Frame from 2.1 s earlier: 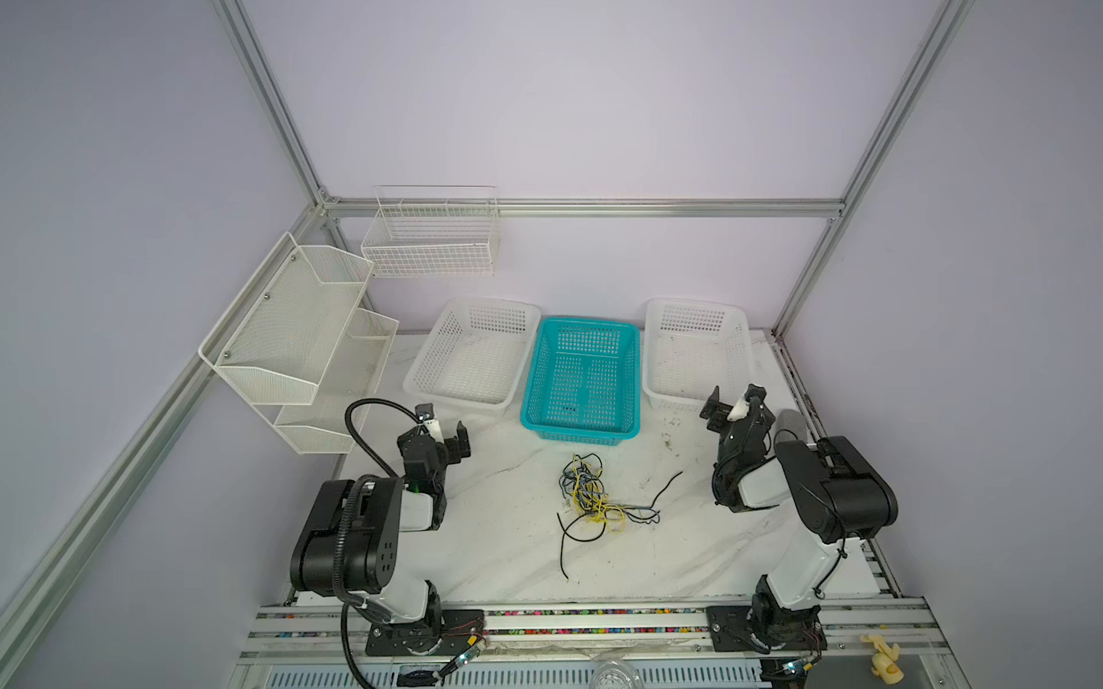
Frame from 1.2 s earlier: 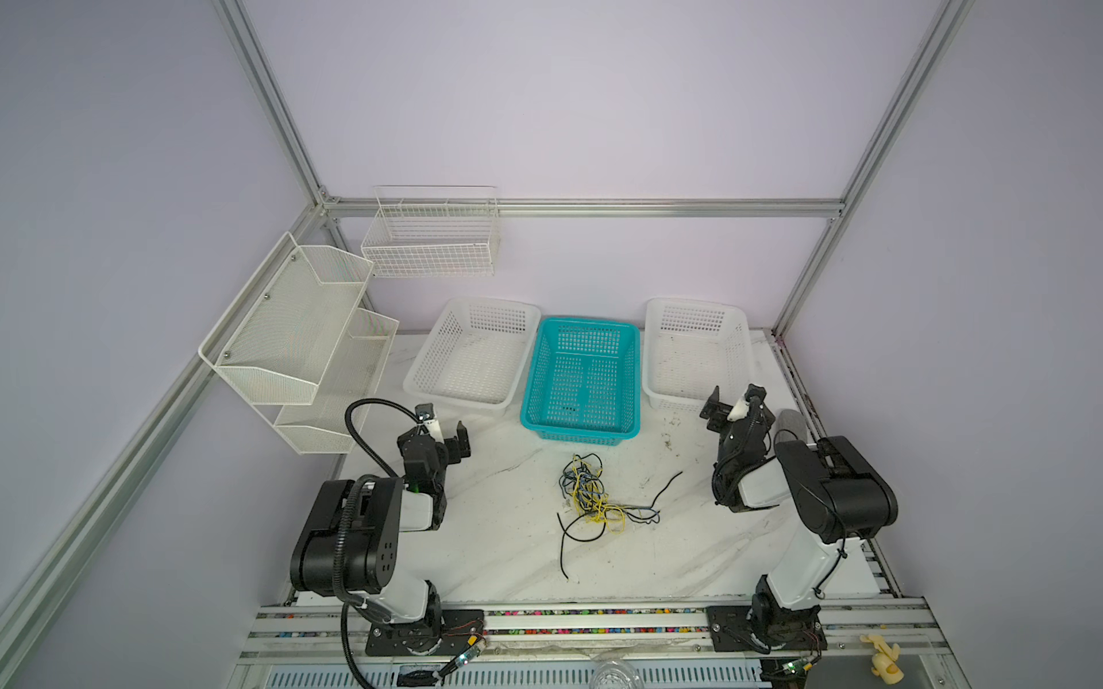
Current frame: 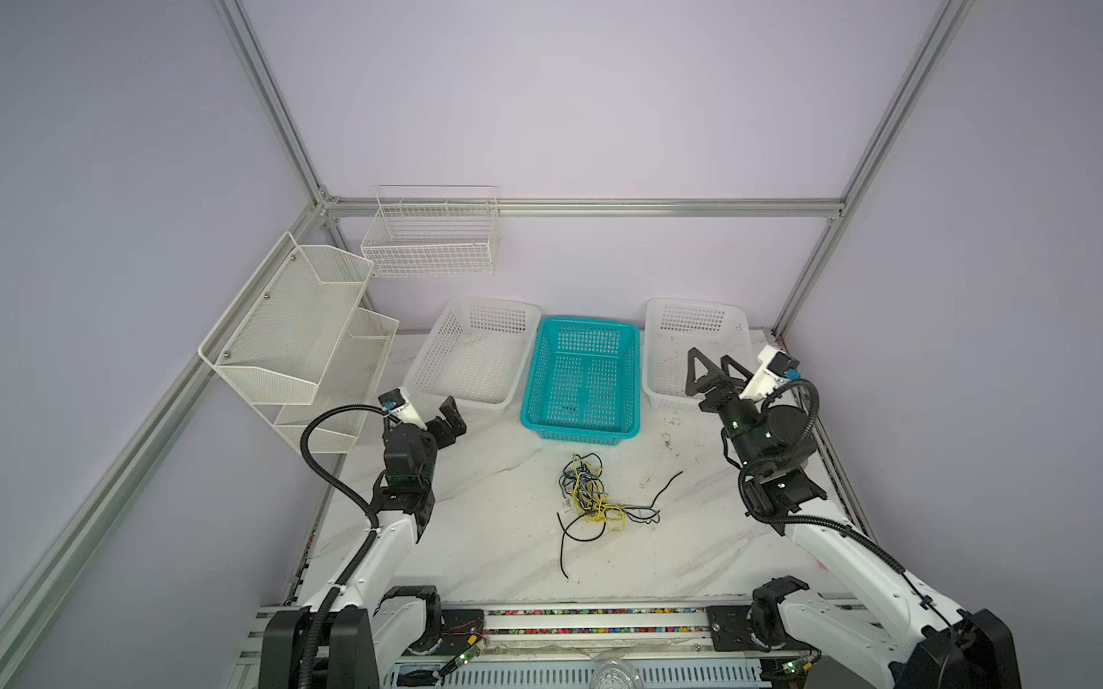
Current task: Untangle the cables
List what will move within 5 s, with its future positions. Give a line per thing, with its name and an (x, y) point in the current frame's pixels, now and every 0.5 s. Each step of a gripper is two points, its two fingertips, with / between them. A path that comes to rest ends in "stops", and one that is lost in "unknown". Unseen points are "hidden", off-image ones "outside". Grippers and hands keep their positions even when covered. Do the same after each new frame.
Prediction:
short yellow cable: (595, 498) (595, 498) (594, 498) (583, 500) (570, 489) (574, 483) (574, 495) (569, 495) (565, 490) (565, 471) (566, 453)
short black cable: (584, 520) (584, 520) (584, 521) (582, 527) (572, 526) (575, 523) (570, 528) (566, 532) (562, 532) (562, 519) (562, 513)
long black cable: (595, 491) (595, 491) (594, 491) (585, 491) (576, 492) (578, 490) (576, 499) (583, 508) (590, 513) (590, 500) (590, 492)
black cable: (598, 500) (598, 500) (597, 500) (587, 500) (579, 500) (581, 499) (580, 511) (581, 519) (583, 523) (586, 512) (588, 504)
long yellow cable: (598, 506) (598, 506) (598, 507) (590, 512) (581, 512) (583, 507) (584, 518) (582, 528) (581, 529) (581, 511) (580, 497)
blue cable: (581, 482) (581, 482) (580, 483) (573, 488) (568, 489) (571, 489) (572, 503) (575, 509) (580, 513) (587, 509) (593, 507)
robot's left gripper: (412, 416)/(452, 399) (453, 426)/(479, 405) (493, 458)/(523, 442) (519, 493)/(550, 480) (543, 497)/(563, 490) (558, 493)/(559, 492) (556, 499)/(557, 499) (554, 498)/(555, 498) (557, 499)/(558, 499) (553, 494)/(575, 495) (561, 491)/(580, 493)
robot's right gripper: (693, 352)/(723, 358) (599, 429)/(627, 422) (581, 489)/(605, 478) (575, 500)/(584, 495) (570, 494)/(573, 492) (573, 492)/(580, 486) (567, 474)/(578, 464) (557, 486)/(568, 476) (557, 481)/(558, 480) (562, 452)/(563, 451) (564, 441)/(565, 440)

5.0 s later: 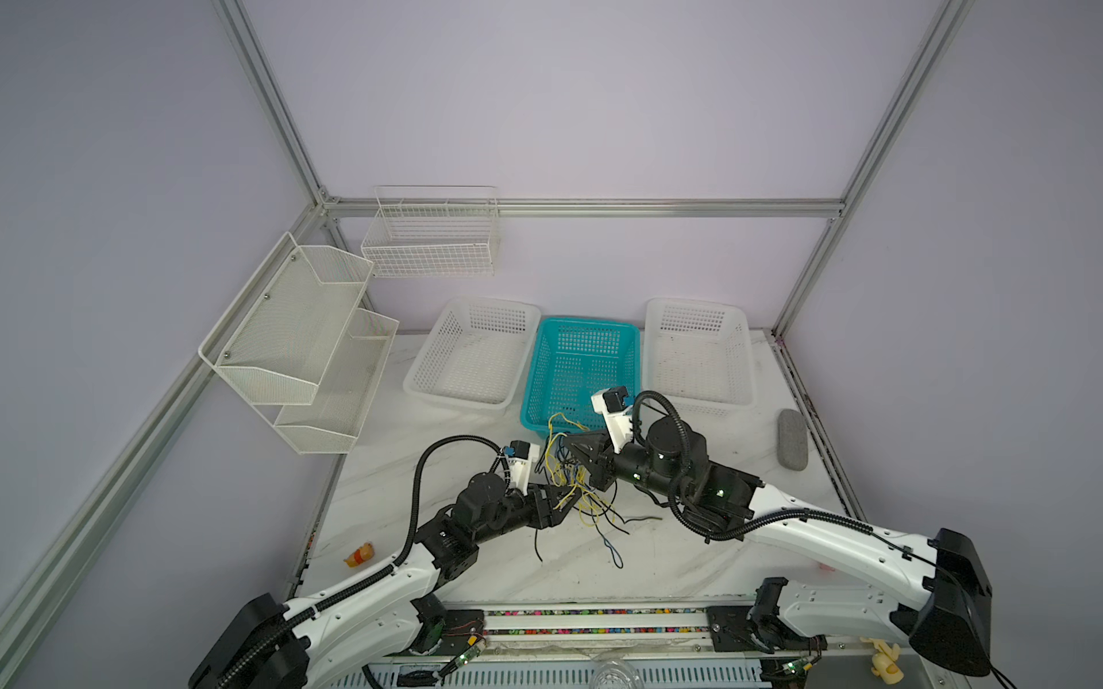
short yellow cable: (565, 453) (577, 446) (605, 424) (622, 382) (659, 356) (659, 354) (617, 376) (573, 393) stops
short black cable: (562, 508) (560, 577) (557, 570) stops
long black cable: (591, 489) (579, 529) (572, 522) stops
black cable: (589, 501) (562, 536) (557, 534) stops
long yellow cable: (581, 494) (567, 532) stops
robot's left gripper: (561, 490)/(580, 492) (565, 498)/(568, 498) (551, 495)/(552, 495) (533, 486)/(554, 486) (506, 438)/(545, 439) (465, 413)/(514, 415) (447, 408)/(499, 409) (450, 410)/(501, 412) (488, 452)/(530, 448) (516, 504)/(551, 494) (533, 515)/(562, 507)
robot's right gripper: (564, 441)/(565, 440) (584, 437)/(585, 436) (613, 421)/(614, 421) (637, 372)/(639, 372) (662, 352)/(664, 352) (667, 348)/(668, 348) (618, 362)/(619, 362) (587, 374)/(604, 376) (599, 445)/(614, 443) (589, 503)/(601, 500) (586, 512)/(598, 507)

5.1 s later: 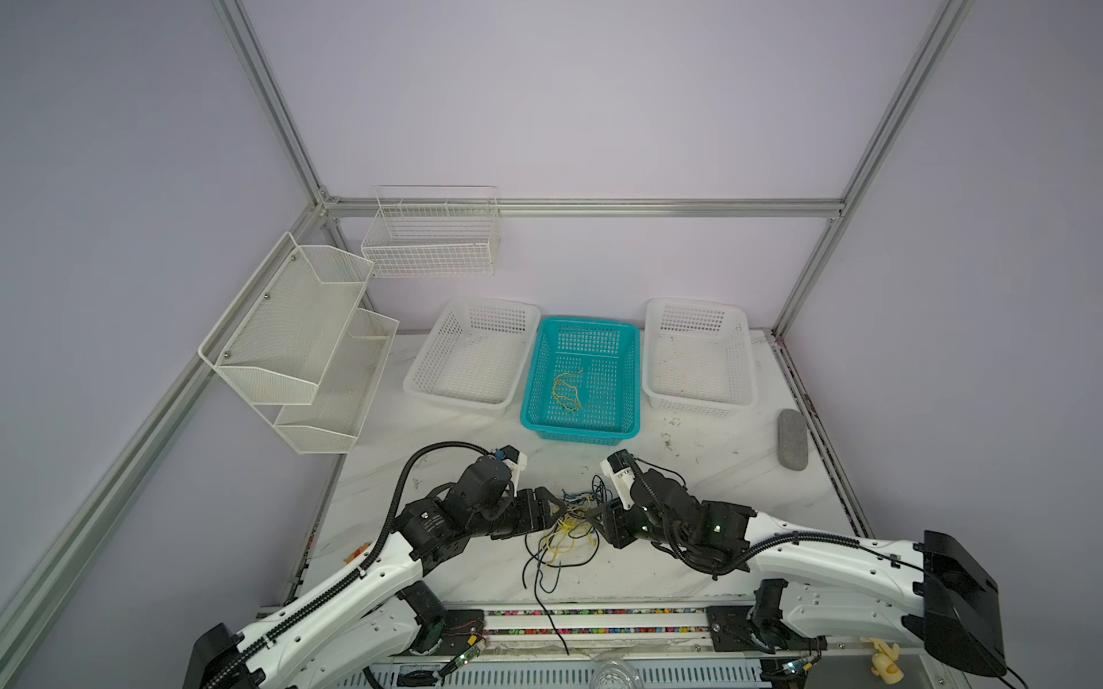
short black cable: (555, 565) (554, 565) (553, 565) (555, 558) (558, 538) (554, 532) (549, 528) (547, 520) stops
long black cable: (572, 518) (571, 519) (570, 518) (574, 509) (580, 491) (583, 480) (586, 476) (582, 472) stops
black cable: (555, 527) (554, 528) (553, 529) (555, 523) (564, 506) (573, 493) (571, 486) (566, 483) stops
long yellow cable: (567, 525) (567, 527) (566, 528) (567, 521) (571, 513) (566, 517) (552, 505) (544, 494) stops
blue cable: (584, 501) (583, 503) (581, 503) (581, 492) (590, 469) (616, 454) (629, 464) (624, 472) stops
robot's left gripper: (537, 516)/(565, 508) (548, 515)/(567, 509) (556, 521)/(566, 518) (556, 524)/(558, 524) (551, 525)/(553, 525) (531, 530)/(532, 530) (513, 513)/(515, 512) (516, 500)/(517, 500) stops
robot's right gripper: (587, 515)/(599, 510) (586, 530)/(598, 524) (581, 534)/(586, 531) (585, 528)/(587, 527) (593, 494)/(595, 493) (634, 460)/(636, 459) (647, 469)/(649, 468) (621, 504)/(632, 500) (588, 501)/(611, 489) (583, 496)/(608, 480) (591, 486)/(619, 470)

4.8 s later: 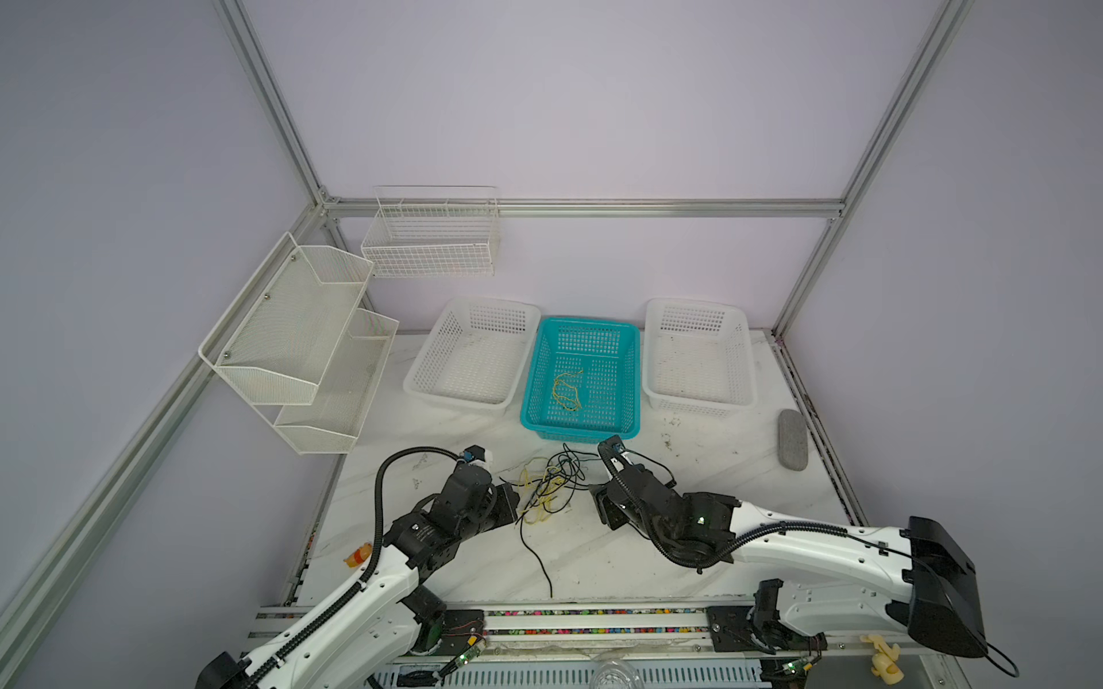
short black cable: (546, 515) (546, 515) (545, 512) (546, 506) (553, 477) (588, 409) (658, 340) (696, 320) (693, 336) (692, 353) (692, 360)
robot's right gripper: (591, 486)/(617, 471) (583, 499)/(609, 481) (586, 504)/(596, 496) (583, 485)/(584, 484) (571, 440)/(572, 439) (605, 360)/(607, 359) (697, 283)/(699, 284) (724, 245)/(726, 246) (710, 289)/(712, 290) (693, 318)/(707, 327) (674, 328)/(691, 336)

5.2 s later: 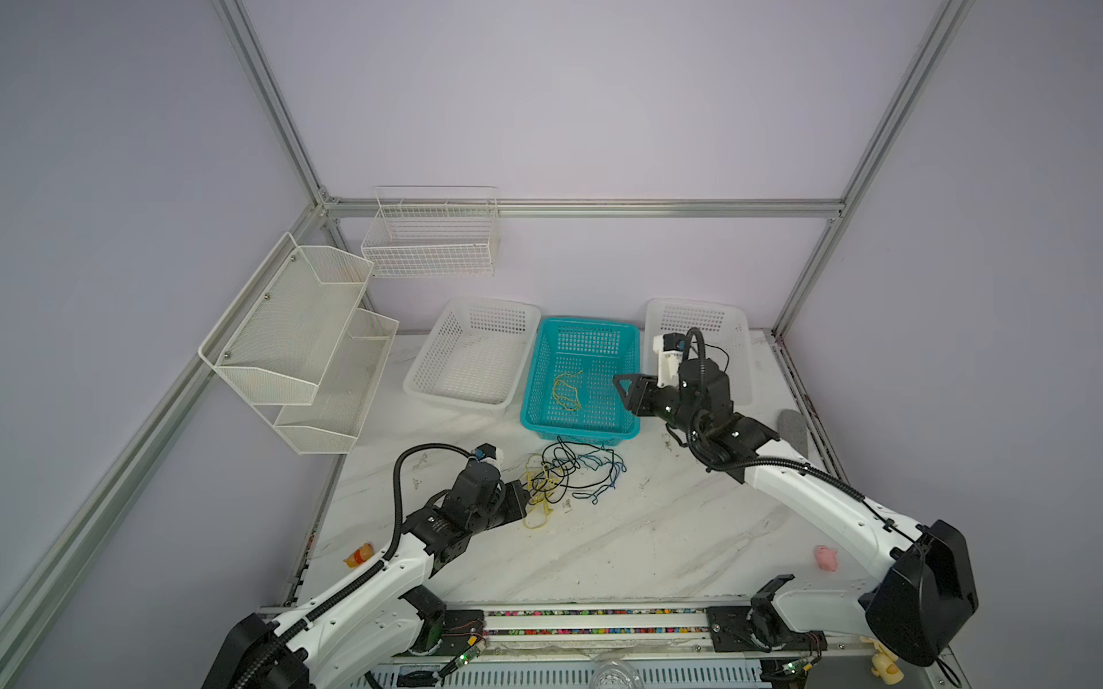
long black cable: (569, 467) (567, 467) (566, 467) (565, 467) (566, 461) (569, 446) (578, 428) (611, 392) (650, 355) (696, 325) (701, 304)
black cable: (569, 475) (567, 476) (566, 477) (565, 477) (566, 477) (569, 477) (575, 480) (586, 489) stops
blue cable: (598, 475) (596, 476) (593, 477) (593, 477) (593, 477) (593, 477) (598, 482) (609, 500) stops
robot's right gripper: (616, 376)/(634, 377) (564, 469)/(581, 463) (560, 459)/(576, 455) (559, 448)/(573, 444) (561, 461)/(569, 458) (567, 433)/(569, 432) (585, 389)/(586, 388) (627, 346)/(628, 346) (678, 303)/(680, 302) (767, 256)/(769, 256) (769, 178)/(771, 179)

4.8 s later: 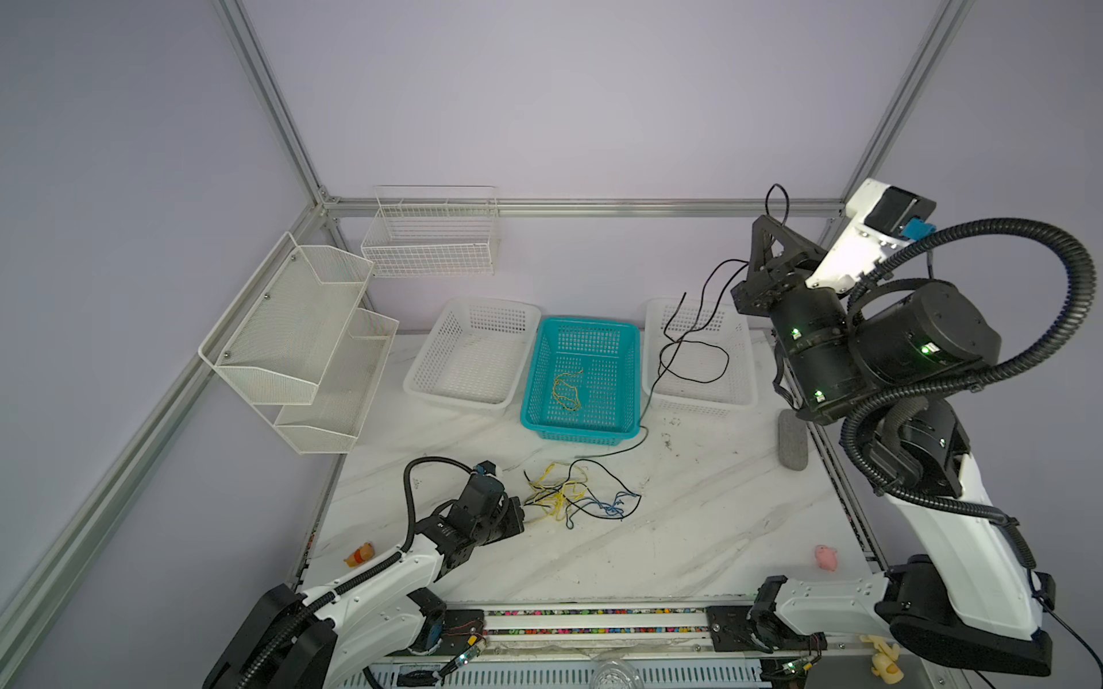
long black cable: (708, 310) (691, 294) (674, 277) (708, 251) (705, 315) (694, 338) (683, 361) stops
robot's right gripper: (756, 221)/(759, 221) (789, 160)/(792, 161) (714, 180)/(717, 180) (736, 171)/(738, 172) (733, 232)/(735, 233) (713, 301)/(714, 301) (698, 336)/(699, 336) (691, 342)/(700, 347) (647, 353)/(664, 359) (613, 457)/(629, 454) (611, 499)/(625, 500)

